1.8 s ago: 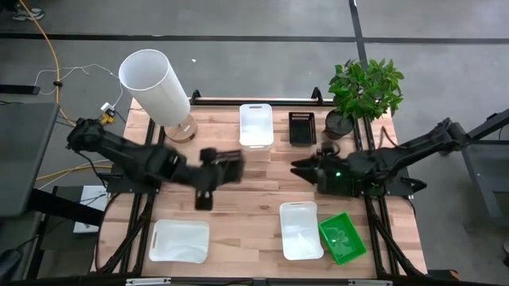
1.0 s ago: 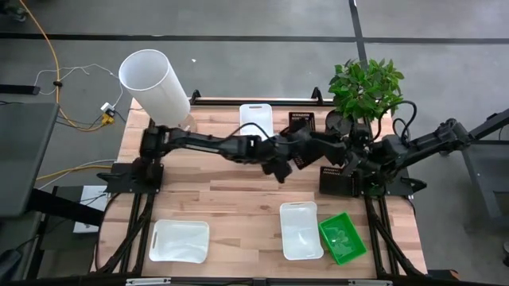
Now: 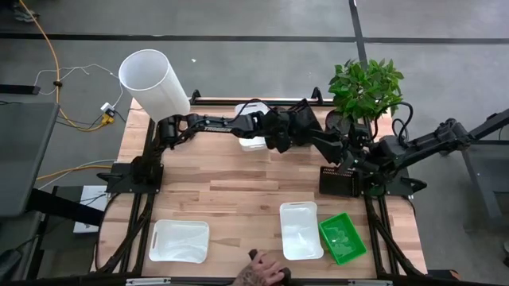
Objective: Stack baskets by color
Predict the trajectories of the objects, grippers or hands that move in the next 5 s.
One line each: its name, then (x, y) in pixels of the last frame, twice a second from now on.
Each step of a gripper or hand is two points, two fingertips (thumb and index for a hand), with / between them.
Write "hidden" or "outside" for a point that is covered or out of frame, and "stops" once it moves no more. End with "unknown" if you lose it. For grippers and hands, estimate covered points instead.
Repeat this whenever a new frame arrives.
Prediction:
tattooed human hand: (258, 254)/(276, 261) (257, 254)/(274, 262) (256, 253)/(273, 263) (251, 265)/(267, 269) outside outside outside outside outside outside outside
robot's left gripper: (297, 134)/(297, 134) (299, 126)/(297, 128) (302, 127)/(297, 131) (307, 121)/(304, 128) (289, 119)/(287, 128) (254, 148)/(254, 148) (240, 162)/(240, 162) (239, 163)/(239, 163) stops
robot's right gripper: (311, 138)/(309, 132) (311, 139)/(309, 132) (311, 139)/(309, 132) (311, 136)/(309, 130) (311, 136)/(309, 129) (296, 140)/(299, 133) (297, 125)/(306, 121) (300, 119)/(309, 116) (305, 116)/(314, 112) (307, 115)/(316, 111) (309, 115)/(312, 114)

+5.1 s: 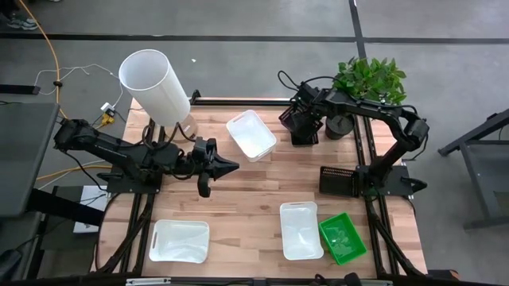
robot's right gripper: (309, 115)/(311, 114) (310, 116)/(310, 116) (313, 116)/(313, 116) (308, 115)/(308, 115) (308, 117)/(311, 117) (310, 117)/(318, 117) (309, 121)/(316, 120) (315, 116)/(315, 116) (306, 126)/(306, 126) (315, 126)/(315, 126) (310, 127)/(310, 127)

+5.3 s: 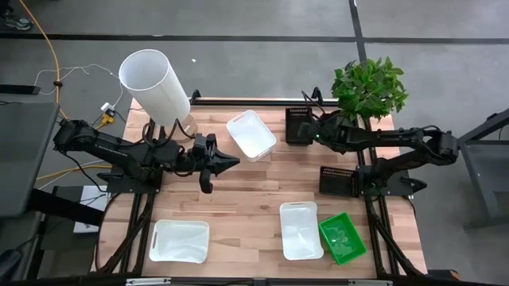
black slotted basket: (339, 182) (339, 182) (339, 182) (339, 182) (339, 182) (339, 182) (336, 181) (321, 174) (301, 127) stops
robot's right gripper: (309, 127)/(310, 127) (303, 126)/(314, 125) (309, 175)/(318, 169) (334, 196)/(343, 187) (336, 200)/(343, 188) (333, 203)/(339, 190) (338, 197)/(341, 190) (319, 188)/(319, 188) (292, 138)/(292, 138) (294, 131)/(294, 131) (294, 128)/(294, 128)

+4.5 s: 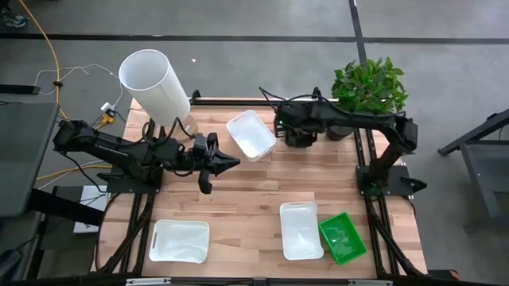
white plastic basket: (180, 241) (180, 241) (180, 241) (180, 241) (180, 241) (180, 241) (180, 241) (180, 241) (180, 241) (186, 234) (201, 217)
robot's left gripper: (240, 162)/(240, 162) (240, 162)/(240, 162) (241, 159)/(241, 159) (241, 160)/(241, 160) (239, 160)/(239, 160) (231, 158)/(231, 158) (231, 155)/(231, 155) (215, 173)/(214, 180) (186, 214)/(184, 225) (187, 215)/(187, 223) (199, 204)/(199, 204)
robot's right gripper: (294, 130)/(294, 130) (294, 128)/(294, 128) (295, 132)/(295, 132) (293, 134)/(299, 133) (299, 148)/(307, 140) (295, 181)/(300, 174) (286, 183)/(287, 173) (285, 183)/(286, 173) stops

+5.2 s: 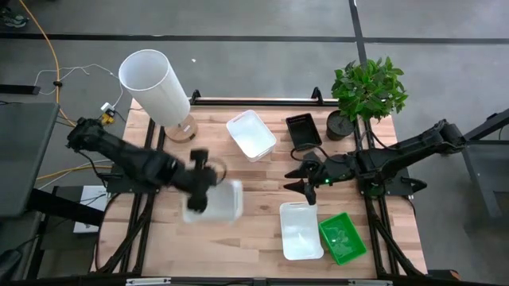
white plastic basket: (212, 201) (236, 157) (252, 133) (250, 135) (251, 136) (251, 136) (251, 136) stops
robot's left gripper: (214, 182)/(214, 182) (243, 114)/(243, 114) (260, 124)/(260, 124) (256, 128)/(256, 128) (258, 130)/(255, 132) (261, 118)/(257, 126) (245, 126)/(245, 136) (224, 139)/(224, 149) (223, 144)/(222, 154) stops
robot's right gripper: (284, 187)/(285, 178) (283, 185)/(284, 176) (283, 180)/(284, 171) (283, 180)/(284, 171) (283, 180)/(284, 171) (282, 173)/(284, 165) (270, 153)/(275, 144) (260, 139)/(268, 133) (258, 139)/(266, 134) (262, 132)/(263, 132) (258, 127)/(258, 127)

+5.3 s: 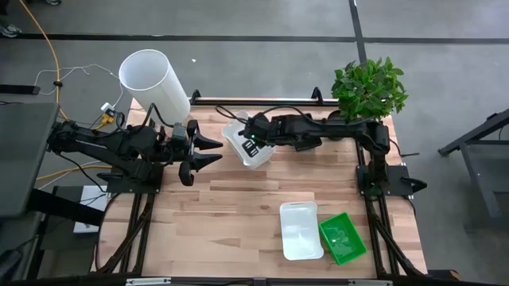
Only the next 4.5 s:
robot's right gripper: (257, 136)/(259, 134) (253, 139)/(263, 132) (260, 129)/(268, 120) (260, 134)/(267, 127) (263, 128)/(263, 128) (263, 127)/(263, 127) (266, 124)/(266, 124) (266, 130)/(266, 130) (266, 129)/(266, 129) (270, 130)/(270, 130)

